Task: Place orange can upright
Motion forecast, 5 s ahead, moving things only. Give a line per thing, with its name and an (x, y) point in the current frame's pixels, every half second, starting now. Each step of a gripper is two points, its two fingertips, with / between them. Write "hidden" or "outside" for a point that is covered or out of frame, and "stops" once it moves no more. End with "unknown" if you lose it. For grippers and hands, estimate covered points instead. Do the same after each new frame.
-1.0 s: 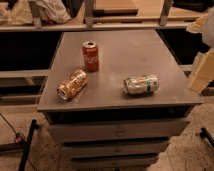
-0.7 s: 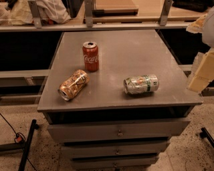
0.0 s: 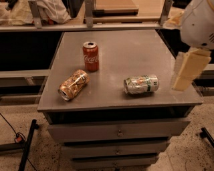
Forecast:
orange can: (74, 85) (73, 85) (73, 85) (73, 85) (73, 85) (73, 85) (73, 85) (73, 85) (77, 85) (76, 82) (79, 76)
robot gripper: (175, 89)/(164, 26) (150, 90)/(125, 22) (125, 89)/(86, 26) (110, 87)/(72, 37) (100, 88)/(62, 51) (94, 93)/(58, 61) (88, 99)/(57, 70) (83, 105)/(57, 78) (74, 104)/(61, 87) (71, 100)/(60, 84) (72, 91)/(62, 75)

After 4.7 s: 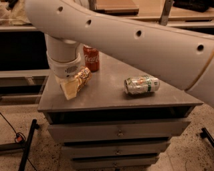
orange can: (76, 81) (81, 74) (83, 66) (84, 59) (85, 51) (98, 50) (114, 47) (122, 45) (123, 48) (124, 54) (123, 60)
robot gripper: (70, 98)/(60, 82) (73, 87)/(64, 71) (72, 76)/(65, 61) (70, 64)/(66, 50) (69, 52)/(66, 40) (84, 47)/(83, 36) (103, 40)/(104, 32) (114, 36)/(115, 29) (115, 37)/(117, 31) (118, 42)/(119, 37) (118, 52)/(120, 46)

